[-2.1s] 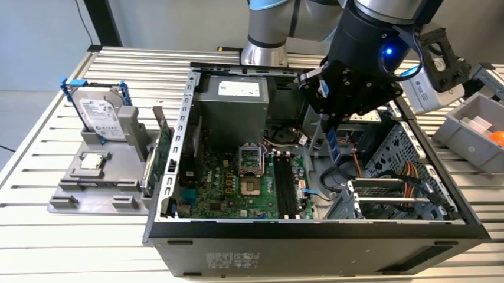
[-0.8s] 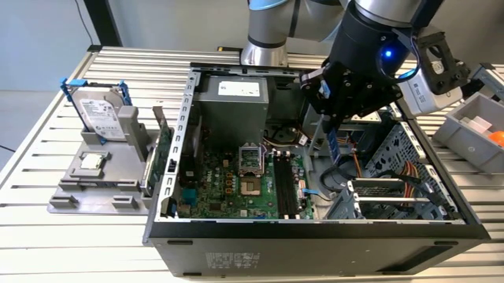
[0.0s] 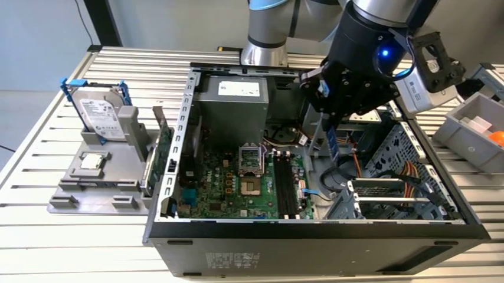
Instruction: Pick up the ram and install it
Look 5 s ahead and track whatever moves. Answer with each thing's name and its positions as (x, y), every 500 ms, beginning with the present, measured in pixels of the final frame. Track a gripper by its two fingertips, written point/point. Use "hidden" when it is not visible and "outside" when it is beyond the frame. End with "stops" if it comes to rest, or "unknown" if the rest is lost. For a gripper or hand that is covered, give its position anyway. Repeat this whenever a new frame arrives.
blue RAM stick: (332, 142) (331, 142) (331, 142) (331, 143) (330, 144) (329, 146) (328, 148) (327, 150) (326, 152) stops
gripper: (328, 127)/(328, 127) (328, 127)/(328, 127) (328, 127)/(328, 127) (327, 127)/(327, 127) (327, 129)/(327, 129) (326, 131)/(326, 131) (324, 133)/(324, 133) (323, 135)/(323, 135) (323, 137)/(323, 137) stops

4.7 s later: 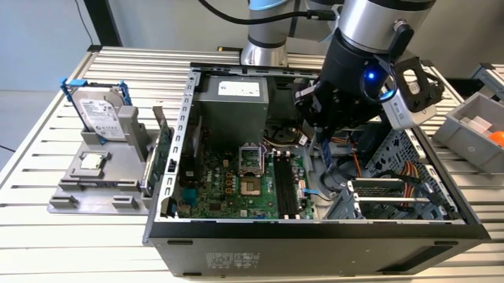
blue RAM stick: (325, 153) (324, 155) (322, 156) (321, 158) (320, 160) (319, 162) (317, 164) (316, 166) (314, 168) (311, 172) (308, 175)
gripper: (322, 139)/(322, 139) (320, 141)/(320, 141) (319, 143)/(319, 143) (317, 145)/(317, 145) (316, 149)/(316, 149) (316, 149)/(316, 149) (315, 150)/(315, 150) (313, 153)/(313, 153) (312, 155)/(312, 155) (311, 158)/(311, 158) (306, 165)/(306, 165)

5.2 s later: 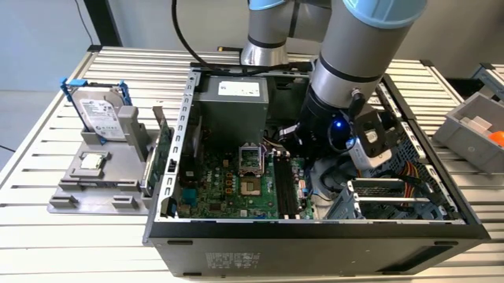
blue RAM stick: (306, 177) (304, 180) (302, 182) (301, 183) (299, 185) stops
gripper: (305, 166)/(305, 166) (303, 168)/(303, 168) (302, 170)/(302, 170) (301, 172)/(301, 172) (299, 174)/(299, 174) (298, 175)/(298, 175) (297, 176)/(297, 176) stops

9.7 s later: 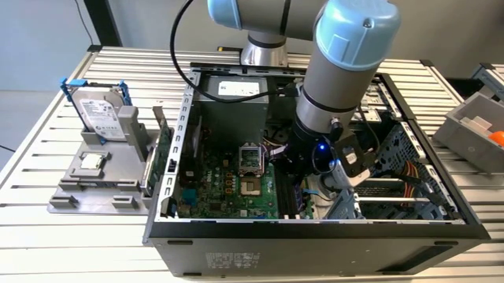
gripper: (295, 181)/(295, 181) (296, 180)/(296, 180) (295, 180)/(295, 180) (295, 180)/(295, 180) (295, 180)/(295, 180) (295, 181)/(295, 181) (295, 182)/(295, 182) (294, 182)/(294, 182) (317, 179)/(274, 178) (318, 179)/(274, 177) (320, 174)/(276, 172)

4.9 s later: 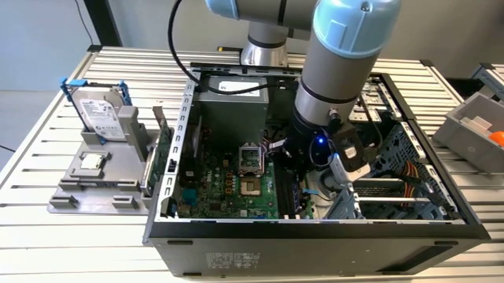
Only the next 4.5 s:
gripper: (320, 175)/(275, 173) (323, 169)/(277, 167) (324, 166)/(278, 165) (323, 169)/(277, 167) (322, 172)/(277, 170) (321, 174)/(276, 172) (320, 176)/(276, 174) (297, 179)/(297, 179) stops

